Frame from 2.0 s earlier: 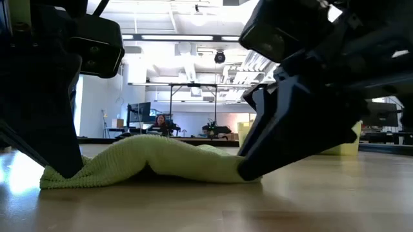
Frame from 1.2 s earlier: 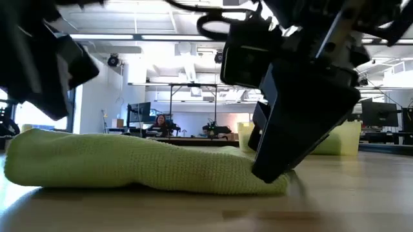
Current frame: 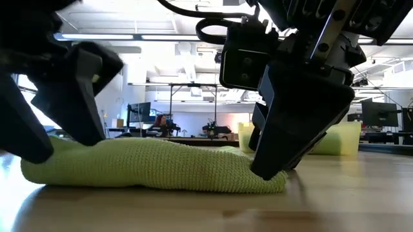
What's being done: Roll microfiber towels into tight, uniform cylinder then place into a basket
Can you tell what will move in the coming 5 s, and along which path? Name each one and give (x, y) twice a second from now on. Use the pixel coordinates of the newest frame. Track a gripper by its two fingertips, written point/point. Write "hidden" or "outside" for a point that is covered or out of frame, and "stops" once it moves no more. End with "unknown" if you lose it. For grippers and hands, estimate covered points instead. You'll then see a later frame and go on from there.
green microfiber towel: (151, 164) (165, 168) (165, 164) (162, 165) (157, 165) (146, 160) (146, 162) (153, 159) (163, 160) (156, 162) (148, 162)
robot's left gripper: (109, 143)/(65, 153) (104, 185)/(85, 191) (90, 198)/(90, 198) (97, 198)/(97, 197) (95, 197)/(95, 196) (85, 160)/(82, 156) (24, 130)/outside (96, 101)/(61, 94) (120, 158)/(98, 173) (98, 180)/(97, 180) (72, 206)/(72, 206)
robot's right gripper: (270, 202)/(270, 202) (271, 172)/(265, 178) (300, 100)/(266, 95) (271, 169)/(251, 149) (251, 186)/(238, 169) (252, 199)/(251, 198) (259, 190)/(259, 190) (245, 169)/(245, 170) (242, 167)/(242, 167) (235, 105)/(232, 109) (283, 83)/(263, 80)

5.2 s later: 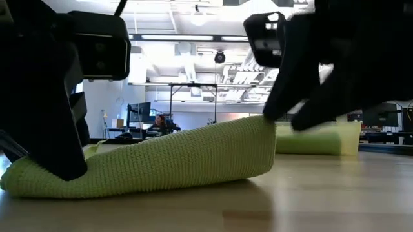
green microfiber towel: (147, 162) (144, 165) (142, 167) (137, 165) (131, 160) (143, 159) (147, 160) (155, 159) stops
robot's left gripper: (73, 208)/(73, 208) (74, 207)/(74, 207) (76, 207)/(76, 206) (84, 190)/(84, 187) (57, 84)/(24, 44) (73, 61)/(30, 43) (106, 137)/(78, 146) (97, 177)/(81, 178) (103, 186)/(102, 178) (106, 182)/(106, 171) (102, 138)/(97, 118)
robot's right gripper: (290, 123)/(269, 116) (288, 138)/(251, 121) (248, 150)/(228, 137) (258, 207)/(239, 192) (256, 208)/(255, 207) (264, 198)/(264, 198) (261, 197)/(260, 198) (263, 123)/(247, 139) (272, 126)/(246, 112) (252, 177)/(230, 159) (259, 191)/(256, 189)

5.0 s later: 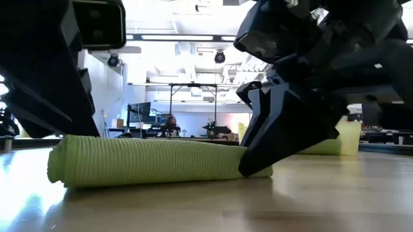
green microfiber towel: (157, 162) (168, 158) (179, 155) (190, 160) (197, 151) (195, 155) (192, 159) (190, 161) (194, 158) (197, 155) (199, 155)
robot's left gripper: (102, 138)/(97, 118) (92, 88)/(67, 74) (132, 122)/(99, 132) (142, 169)/(133, 178) (122, 196)/(125, 193) (129, 197)/(134, 190) (128, 194)/(132, 187) (101, 131)/(84, 110) (135, 96)/(116, 97) (155, 131)/(147, 141) (170, 125)/(163, 136)
robot's right gripper: (259, 191)/(256, 189) (267, 196)/(267, 196) (272, 189)/(272, 189) (271, 188)/(271, 189) (297, 117)/(279, 123) (286, 124)/(264, 113) (280, 181)/(255, 164) (275, 181)/(274, 180) (276, 181)/(275, 181) (272, 169)/(272, 169) (277, 170)/(277, 171)

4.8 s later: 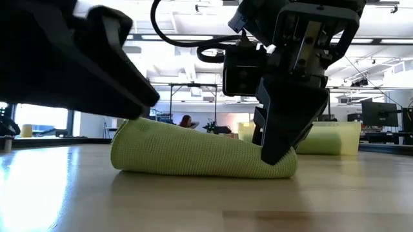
green microfiber towel: (199, 153) (197, 162) (201, 156) (198, 156) (196, 157) (193, 159) (190, 159) (190, 153) (194, 153) (199, 155) (205, 157)
robot's left gripper: (168, 100)/(157, 110) (138, 166)/(126, 174) (129, 190)/(125, 192) (130, 191)/(129, 191) (131, 191)/(132, 189) (131, 191)/(132, 189) (118, 165)/(115, 156) (105, 127)/(88, 119) (163, 88)/(155, 87) (165, 89)/(157, 93) (153, 160)/(150, 166)
robot's right gripper: (277, 170)/(277, 171) (276, 170)/(275, 171) (306, 133)/(287, 139) (294, 116)/(269, 106) (269, 152)/(253, 141) (262, 173)/(247, 164) (268, 188)/(257, 180) (268, 186)/(268, 186) (270, 170)/(270, 171) (273, 169)/(273, 170) (271, 166)/(268, 171)

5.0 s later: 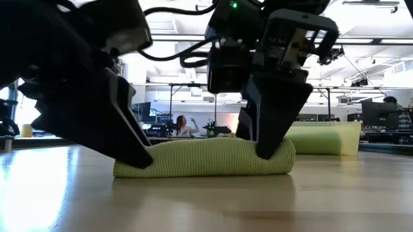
green microfiber towel: (205, 157) (201, 157) (198, 156) (193, 154) (188, 151) (190, 151) (197, 159) (198, 157) (195, 159) (191, 160) (194, 150)
robot's left gripper: (153, 160)/(150, 166) (138, 177)/(141, 176) (138, 182)/(142, 179) (134, 158)/(137, 151) (131, 90)/(116, 75) (165, 109)/(164, 105) (153, 173)/(154, 173) (151, 180)/(151, 180) (155, 181)/(157, 180) (152, 170)/(153, 168) (113, 104)/(106, 88)
robot's right gripper: (271, 166)/(268, 171) (282, 104)/(270, 112) (270, 144)/(251, 131) (266, 186)/(251, 174) (265, 187)/(264, 187) (275, 178)/(273, 179) (279, 171)/(269, 174) (314, 114)/(279, 113) (225, 127)/(204, 113) (223, 189)/(205, 168) (218, 190)/(217, 189)

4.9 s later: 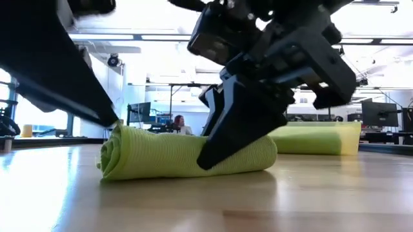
green microfiber towel: (187, 155) (223, 131) (260, 107) (286, 108) (292, 134) stops
robot's left gripper: (121, 122)/(117, 110) (93, 42)/(82, 21) (117, 67)/(113, 60) (134, 84)/(132, 80) (139, 74)/(138, 70) (137, 75)/(136, 70) (133, 77)/(132, 73) (125, 53)/(124, 49) (100, 34)/(99, 31) (89, 21)/(89, 17) (85, 46)/(86, 43)
robot's right gripper: (219, 191)/(214, 188) (236, 148)/(236, 148) (270, 75)/(270, 75) (280, 108)/(280, 108) (279, 128)/(279, 128) (282, 137)/(282, 137) (284, 137)/(289, 136) (298, 112)/(301, 111) (325, 83)/(329, 90) (322, 57)/(323, 72) (312, 63)/(311, 79)

